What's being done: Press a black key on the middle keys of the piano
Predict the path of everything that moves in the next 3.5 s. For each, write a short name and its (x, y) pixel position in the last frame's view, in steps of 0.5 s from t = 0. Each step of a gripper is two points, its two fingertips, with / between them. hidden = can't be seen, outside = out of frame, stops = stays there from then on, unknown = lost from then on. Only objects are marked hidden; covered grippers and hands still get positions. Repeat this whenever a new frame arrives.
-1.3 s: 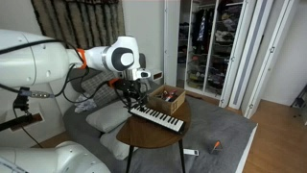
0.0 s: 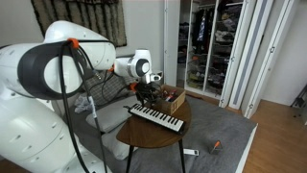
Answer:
gripper: (152, 108)/(144, 107) (152, 109)/(150, 109) (152, 110)/(152, 110) (153, 112)/(153, 112) (153, 112)/(153, 112) (153, 108)/(153, 108) (155, 104)/(149, 103) (156, 104)/(144, 102)

